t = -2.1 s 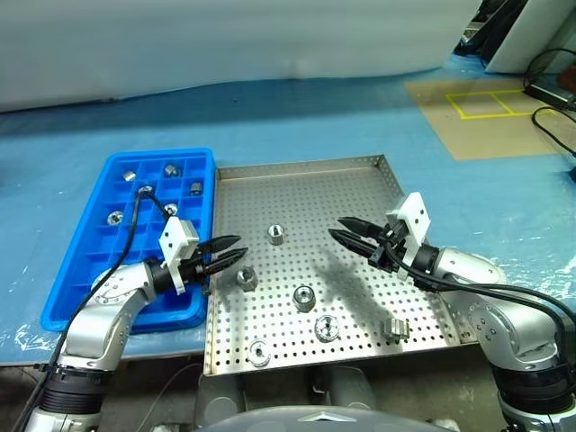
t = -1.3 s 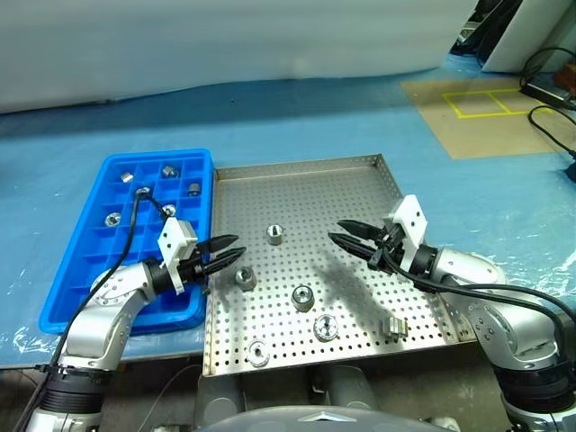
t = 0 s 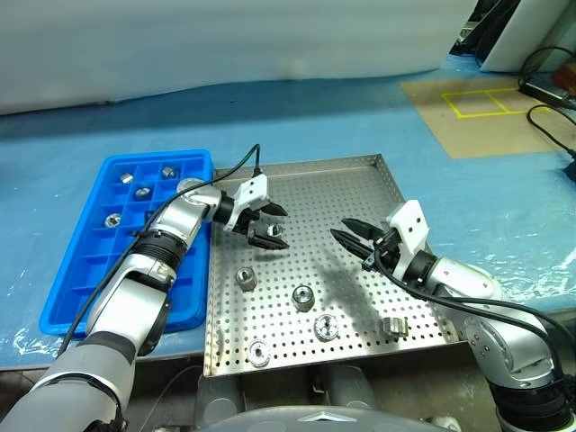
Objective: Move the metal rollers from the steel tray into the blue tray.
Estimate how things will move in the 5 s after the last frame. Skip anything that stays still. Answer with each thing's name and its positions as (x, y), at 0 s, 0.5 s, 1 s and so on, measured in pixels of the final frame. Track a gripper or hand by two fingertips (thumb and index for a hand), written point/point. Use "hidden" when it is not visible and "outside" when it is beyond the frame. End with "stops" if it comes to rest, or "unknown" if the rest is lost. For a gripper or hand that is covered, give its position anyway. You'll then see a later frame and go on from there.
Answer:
metal roller: (275, 235) (275, 234) (274, 231) (258, 215) (195, 197) (143, 214) (110, 230) hidden hidden hidden hidden
metal roller: (246, 279) (246, 279) (246, 279) (246, 279) (250, 278) (263, 277) (274, 274) (269, 274) (264, 275) (252, 277) (245, 279)
metal roller: (258, 354) (258, 354) (258, 354) (258, 355) (261, 354) (269, 353) (276, 351) (273, 351) (270, 352) (262, 353) (257, 356)
metal roller: (303, 299) (303, 299) (303, 299) (304, 299) (308, 300) (320, 304) (328, 305) (324, 304) (319, 302) (308, 300) (302, 300)
metal roller: (326, 328) (326, 328) (326, 328) (327, 329) (330, 331) (341, 337) (348, 340) (344, 338) (340, 335) (331, 332) (325, 330)
left gripper: (288, 214)/(290, 247) (285, 220)/(287, 245) (282, 223)/(284, 242) (268, 206)/(271, 224) (206, 184)/(214, 201) (145, 202)/(163, 211) (103, 220)/(128, 225) (157, 215)/(178, 229) (211, 210)/(228, 233) (252, 224)/(262, 253) (281, 207)/(290, 237)
right gripper: (341, 220)/(330, 229) (347, 218)/(335, 228) (351, 216)/(339, 226) (344, 212)/(333, 222) (299, 203)/(292, 218) (257, 195)/(253, 211) (227, 189)/(227, 206) (256, 191)/(254, 207) (284, 193)/(281, 209) (316, 208)/(312, 222) (329, 221)/(323, 234)

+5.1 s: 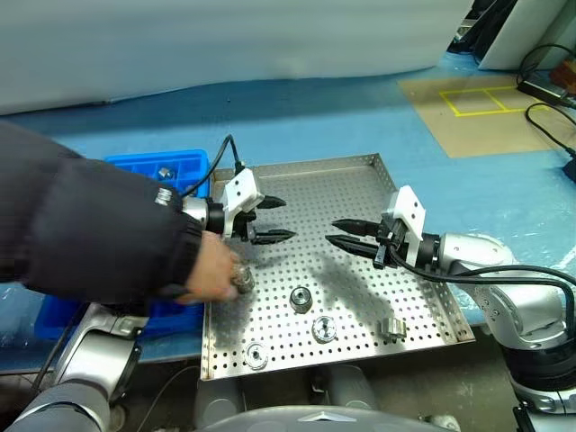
metal roller: (243, 279) (255, 274) hidden (260, 317) (260, 320) (260, 320) (257, 321) (251, 323) (253, 321) (261, 318) (262, 319)
left gripper: (287, 203)/(296, 234) (274, 198)/(288, 224) (273, 197)/(287, 224) (271, 195)/(286, 222) (262, 199)/(276, 227) (253, 220)/(264, 253) (267, 243)/(268, 282) (284, 245)/(281, 291) (273, 239)/(286, 286) (234, 215)/(262, 247) (209, 168)/(242, 181)
right gripper: (331, 223)/(325, 237) (327, 220)/(321, 234) (326, 220)/(321, 234) (328, 217)/(322, 230) (325, 219)/(320, 232) (322, 234)/(317, 248) (336, 252)/(331, 267) (358, 258)/(352, 272) (351, 250)/(345, 264) (340, 243)/(335, 257) (341, 237)/(336, 251)
human hand: (236, 293)/(241, 267) (267, 303)/(268, 273) (268, 326)/(275, 292) (263, 331)/(268, 306) outside outside outside outside outside outside outside

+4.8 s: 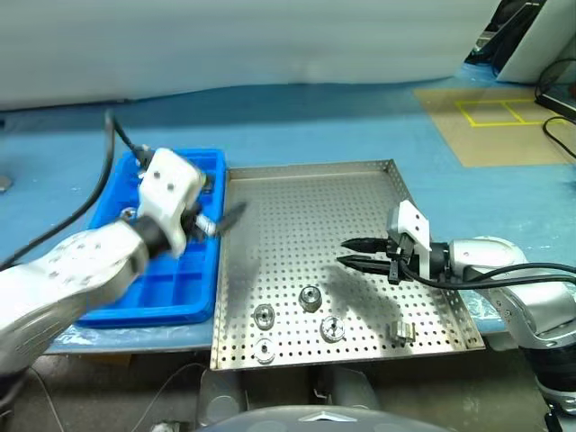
metal roller: (264, 317) (260, 323) (258, 322) (259, 325) (259, 327) (258, 327) (261, 323) (260, 329) stops
left gripper: (212, 182)/(246, 203) (203, 147)/(238, 148) (231, 179)/(253, 198) (240, 232)/(256, 260) (260, 266)/(271, 304) (278, 276)/(284, 326) (274, 196)/(294, 229) (275, 202)/(295, 227) (276, 226)/(293, 254) (275, 245)/(289, 277) (274, 265)/(285, 301)
right gripper: (340, 244)/(336, 258) (341, 227)/(336, 239) (341, 226)/(336, 238) (343, 236)/(337, 249) (348, 252)/(344, 266) (352, 255)/(348, 268) (356, 250)/(351, 263) (356, 250)/(352, 263) (350, 262)/(346, 284) (343, 263)/(337, 297) (338, 266)/(331, 310)

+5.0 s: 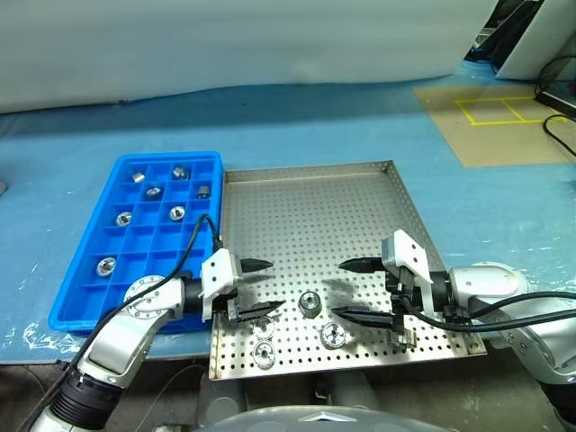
metal roller: (265, 355) (265, 358) (265, 361) (279, 348) (276, 345) (276, 345) (275, 345) (276, 345) (280, 343) stops
left gripper: (274, 265)/(285, 301) (278, 276)/(283, 315) (283, 284)/(282, 325) (281, 276)/(280, 317) (275, 242)/(276, 280) (257, 249)/(260, 289) (267, 289)/(261, 338) (270, 300)/(264, 346) (279, 305)/(270, 348) (285, 320)/(277, 350) (283, 311)/(270, 343)
right gripper: (338, 266)/(331, 310) (343, 263)/(335, 305) (347, 258)/(337, 299) (348, 256)/(339, 295) (352, 254)/(342, 293) (353, 253)/(344, 291) (360, 256)/(350, 294) (361, 257)/(351, 296) (362, 255)/(351, 293) stops

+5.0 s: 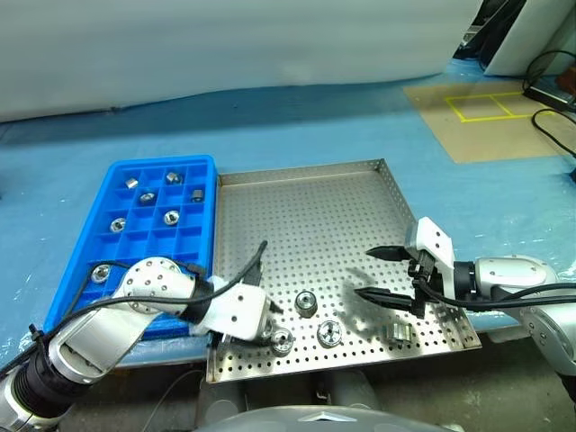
metal roller: (100, 273) (100, 273) (99, 273) (99, 274) (99, 274) (98, 274) (100, 274) (97, 275) (91, 273) (84, 271) (93, 262)
metal roller: (263, 330) (263, 329) (263, 329) (263, 329) hidden hidden (273, 321) (275, 323) (268, 314) (261, 304) (271, 298)
metal roller: (281, 342) (281, 342) (281, 342) (281, 342) (281, 342) (281, 340) (292, 321) (295, 321) (288, 311) (281, 302) (291, 296)
metal roller: (306, 304) (306, 304) (306, 304) (305, 304) (305, 304) (304, 304) (306, 304) (311, 307) (304, 297) (296, 286) (306, 281)
metal roller: (329, 334) (329, 334) (329, 334) (328, 334) (328, 334) (328, 334) (329, 334) (329, 336) (321, 323) (313, 311) (323, 306)
left gripper: (283, 311)/(270, 343) (275, 313)/(263, 374) (276, 310)/(265, 367) (277, 308)/(268, 361) (278, 321)/(272, 358) (275, 323)/(270, 347) (280, 304)/(278, 324) (269, 256)/(270, 271) (259, 265)/(261, 279) (249, 274)/(252, 288) (298, 262)/(299, 283)
right gripper: (365, 253)/(354, 290) (366, 255)/(356, 293) (367, 256)/(356, 293) (368, 257)/(357, 294) (371, 255)/(358, 291) (371, 254)/(359, 291) (373, 254)/(360, 291) (370, 240)/(356, 277) (356, 248)/(343, 288) (341, 256)/(330, 298) (319, 229)/(300, 255)

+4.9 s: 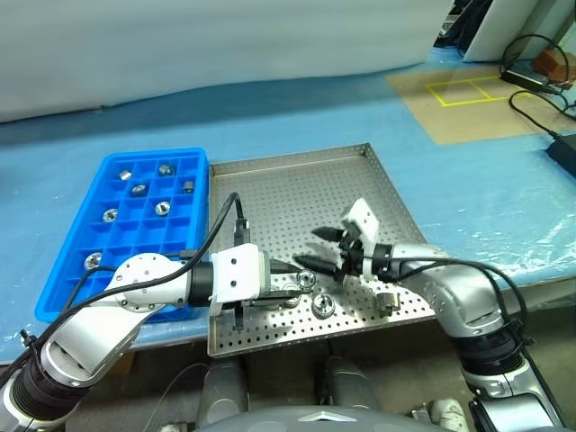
metal roller: (93, 262) (92, 263) (85, 268) (88, 265) (88, 262) (89, 262) (88, 264) (85, 267) (83, 269) (81, 271) (79, 272)
metal roller: (271, 298) (270, 300) (267, 302) (271, 304) (271, 301) (271, 301) (271, 295) (271, 296) (266, 262) (267, 249) (268, 247)
metal roller: (291, 295) (290, 297) (286, 299) (292, 301) (291, 299) (292, 299) (292, 298) (292, 301) (284, 268) (285, 255) (283, 257)
metal roller: (306, 281) (305, 283) (301, 284) (307, 287) (307, 284) (307, 284) (309, 287) (311, 291) (302, 262) (303, 251) (302, 257)
metal roller: (323, 306) (322, 308) (319, 309) (324, 312) (324, 310) (324, 309) (321, 309) (320, 313) (309, 280) (307, 269) (301, 277)
left gripper: (302, 270)/(303, 293) (281, 228)/(284, 247) (229, 189)/(236, 192) (175, 171)/(204, 168) (232, 207)/(244, 216) (259, 235)/(265, 247) (265, 227)/(272, 239) (268, 223)/(275, 236) stops
right gripper: (311, 231)/(293, 257) (348, 220)/(327, 246) (364, 185)/(340, 195) (367, 149)/(332, 173) (329, 217)/(317, 257) (311, 249)/(305, 293) (304, 251)/(302, 298) (301, 255)/(301, 303) (302, 225)/(293, 270) (306, 215)/(292, 255) (309, 219)/(290, 250)

